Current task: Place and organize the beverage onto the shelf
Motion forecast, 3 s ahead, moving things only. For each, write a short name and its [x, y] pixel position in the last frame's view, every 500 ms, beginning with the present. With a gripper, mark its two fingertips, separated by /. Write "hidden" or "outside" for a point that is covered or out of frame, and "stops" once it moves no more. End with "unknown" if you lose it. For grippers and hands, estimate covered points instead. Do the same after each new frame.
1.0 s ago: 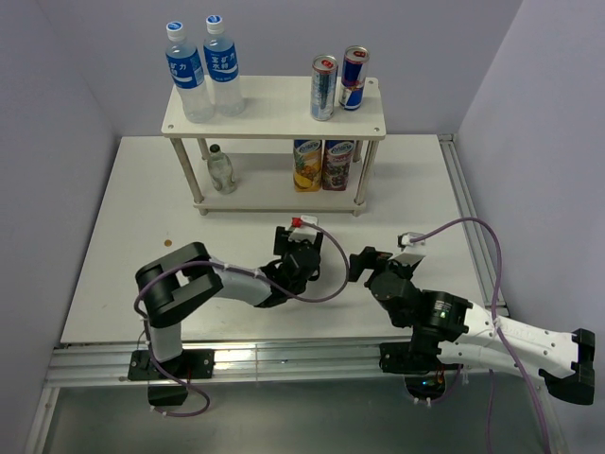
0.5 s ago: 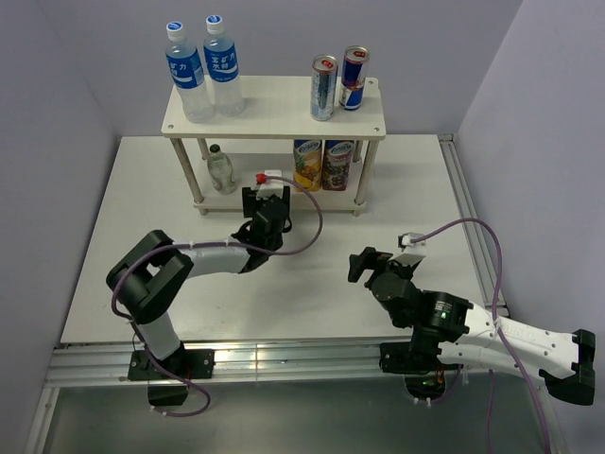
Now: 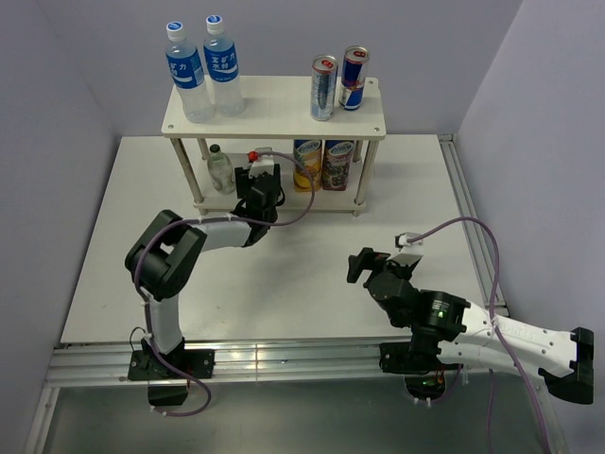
robot's left gripper: [244, 177]/[266, 175] [237, 170]/[258, 166] [236, 167]/[258, 162] [239, 174]/[269, 169] [244, 225]/[276, 221] [195, 215]/[234, 205] [152, 212]/[187, 200]
robot's right gripper: [350, 257]/[382, 260] [349, 258]/[381, 261] [349, 258]/[381, 260] [349, 257]/[381, 260] [350, 256]/[382, 260] [368, 200]/[403, 206] [383, 191]/[420, 196]

